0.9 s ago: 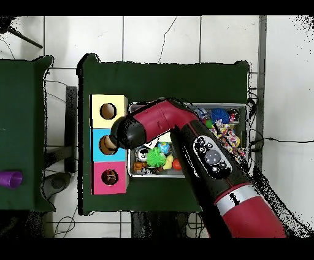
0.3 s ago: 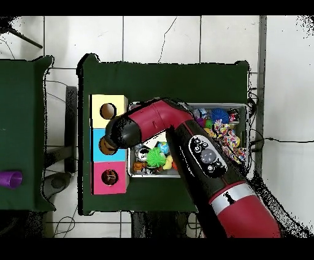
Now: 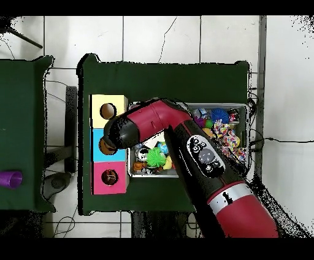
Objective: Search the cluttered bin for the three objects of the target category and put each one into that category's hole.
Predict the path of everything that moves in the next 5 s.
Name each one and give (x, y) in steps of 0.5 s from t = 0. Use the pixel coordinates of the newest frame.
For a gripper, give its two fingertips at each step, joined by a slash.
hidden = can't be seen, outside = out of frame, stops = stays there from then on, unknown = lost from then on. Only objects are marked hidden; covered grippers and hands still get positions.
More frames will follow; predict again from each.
gripper: (126, 129)/(132, 120) (127, 129)/(132, 121) (129, 128)/(135, 120) (135, 116)/(143, 108) (151, 96)/(160, 90) (160, 74)/(169, 68) (175, 68)/(184, 61) (179, 71)/(188, 64) (192, 79)/(200, 72) (203, 90)/(212, 84) (199, 104)/(208, 97)

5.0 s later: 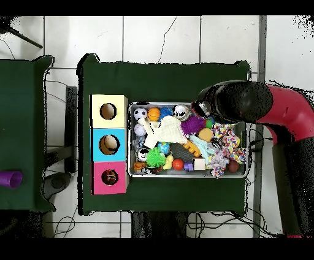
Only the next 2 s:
gripper: (199, 103)/(208, 96) (196, 109)/(205, 102) (197, 97)/(206, 90) (197, 79)/(206, 73) (198, 77)/(207, 72)

